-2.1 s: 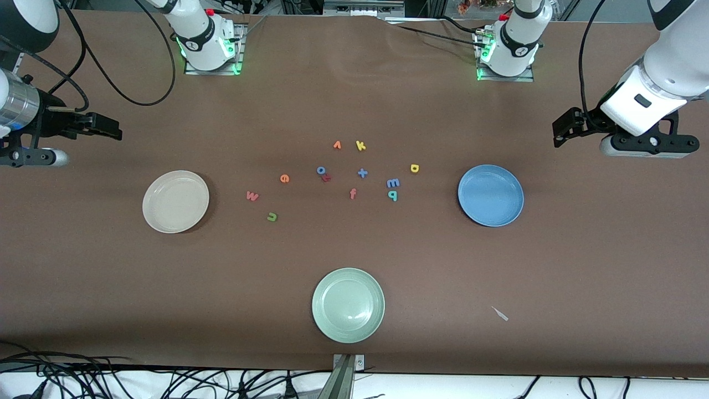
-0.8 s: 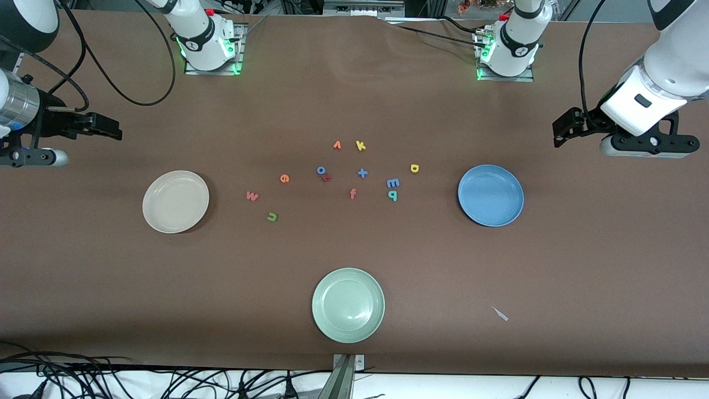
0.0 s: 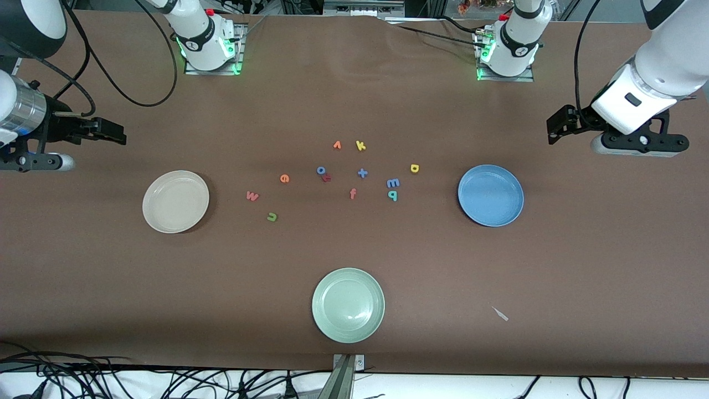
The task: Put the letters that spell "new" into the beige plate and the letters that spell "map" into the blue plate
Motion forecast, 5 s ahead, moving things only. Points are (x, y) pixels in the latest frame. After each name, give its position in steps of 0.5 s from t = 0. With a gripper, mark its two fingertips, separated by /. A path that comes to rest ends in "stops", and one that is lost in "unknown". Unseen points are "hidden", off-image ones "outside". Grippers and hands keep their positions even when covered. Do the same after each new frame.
robot's left gripper: (551, 140)/(595, 142) (517, 144)/(559, 149) (457, 155)/(492, 163) (406, 166)/(437, 174) (398, 165)/(425, 174) (402, 164)/(424, 172) (408, 168)/(416, 171) (426, 169)/(434, 172) (478, 192)/(486, 196) (480, 200)/(488, 205) (474, 201)/(496, 213)
robot's right gripper: (83, 141)/(123, 141) (111, 153)/(150, 151) (163, 180)/(198, 175) (198, 194)/(230, 187) (214, 201)/(243, 189) (223, 204)/(248, 187) (231, 209)/(251, 188) (238, 208)/(256, 186) (244, 206)/(261, 185) (246, 204)/(258, 189) (248, 202)/(256, 192)

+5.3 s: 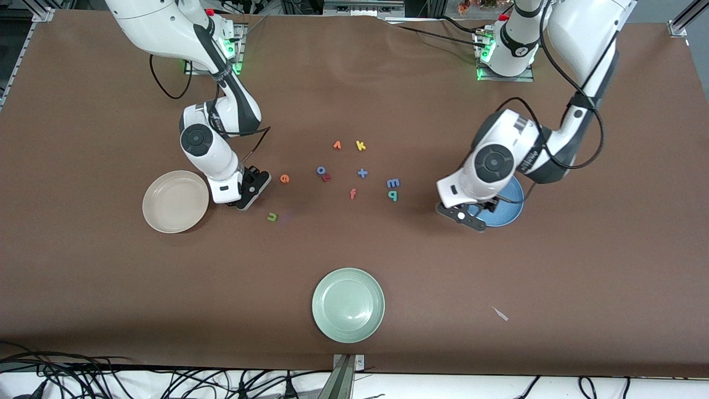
red letter w: hidden hidden (212, 198) (186, 201) (185, 204) hidden hidden (185, 204) stops
blue letter m: (393, 183) hidden hidden hidden hidden hidden hidden hidden hidden (483, 216) (483, 216)
robot's left gripper: (452, 193)/(481, 206) (390, 174)/(420, 179) (377, 176)/(404, 178) (380, 182)/(405, 184) (385, 184)/(397, 184) (415, 184)/(428, 185) (464, 202)/(477, 205) (477, 204)/(492, 206) (452, 201)/(482, 207) (395, 182)/(425, 184) (377, 189)/(403, 192)
robot's right gripper: (248, 201)/(254, 194) (247, 196)/(253, 190) (208, 198)/(216, 192) (172, 200)/(180, 196) (166, 207)/(193, 198) (212, 200)/(242, 199) (246, 202)/(274, 210) (257, 209)/(283, 218) (258, 210)/(283, 219) (264, 212)/(280, 218) (266, 213)/(280, 218)

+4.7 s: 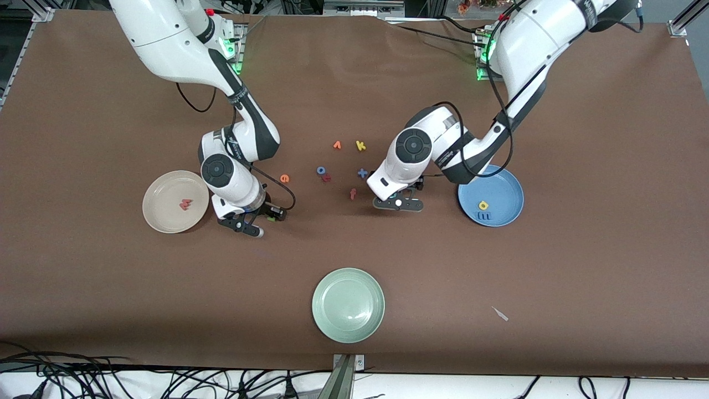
green letter n: (271, 217) (271, 217) hidden hidden hidden hidden hidden (185, 194) hidden hidden (185, 194)
robot's left gripper: (380, 185)/(409, 187) (378, 190)/(404, 194) (382, 192)/(405, 195) (393, 196)/(401, 197) (448, 203)/(458, 206) (484, 200)/(493, 204) (478, 202)/(503, 211) (506, 200)/(546, 209) (548, 188)/(593, 192) (568, 163)/(612, 163) (565, 149)/(609, 150)
robot's right gripper: (264, 213)/(280, 218) (266, 214)/(279, 219) (266, 216)/(277, 219) (268, 216)/(275, 219) (251, 210)/(259, 212) (219, 200)/(227, 200) (185, 192)/(194, 191) (169, 190)/(194, 188) (208, 184)/(237, 185) (248, 178)/(276, 184) (271, 176)/(297, 181)

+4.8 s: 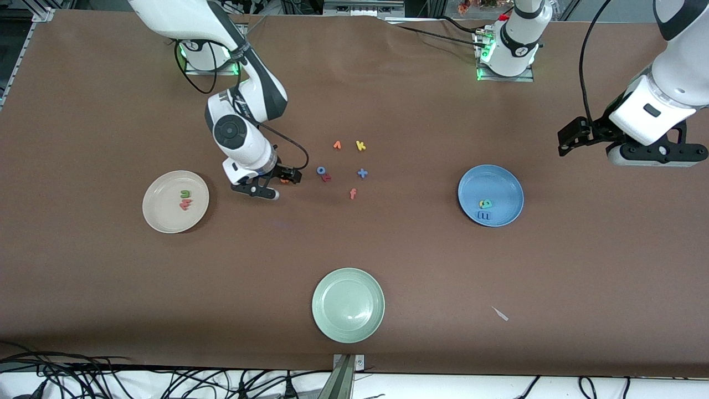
orange letter e: (285, 178) (285, 178) (285, 178) (284, 179) (281, 181) (261, 184) (214, 188) (179, 192) stops
robot's right gripper: (267, 175)/(294, 181) (271, 175)/(297, 181) (274, 175)/(295, 180) (279, 177)/(291, 180) (282, 178)/(290, 180) (260, 184)/(268, 185) (210, 187)/(219, 187) (174, 190)/(184, 189) (162, 192)/(191, 187) (174, 181)/(207, 178) (167, 174)/(203, 172)

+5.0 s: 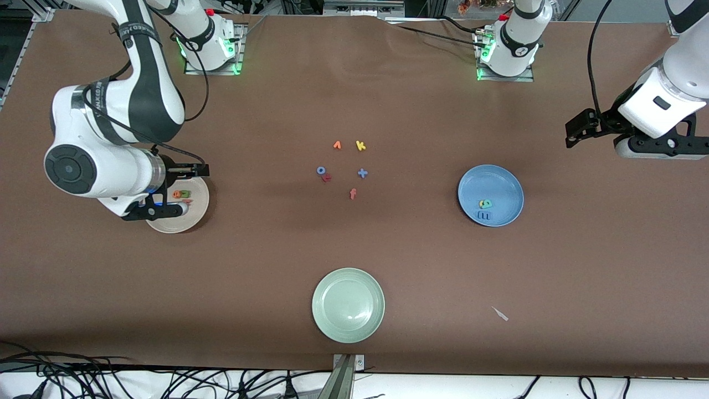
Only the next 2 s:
robot's right gripper: (168, 174)/(203, 172) (144, 169)/(180, 166) (91, 153)/(131, 152) (80, 146)/(120, 147) (83, 148)/(123, 149)

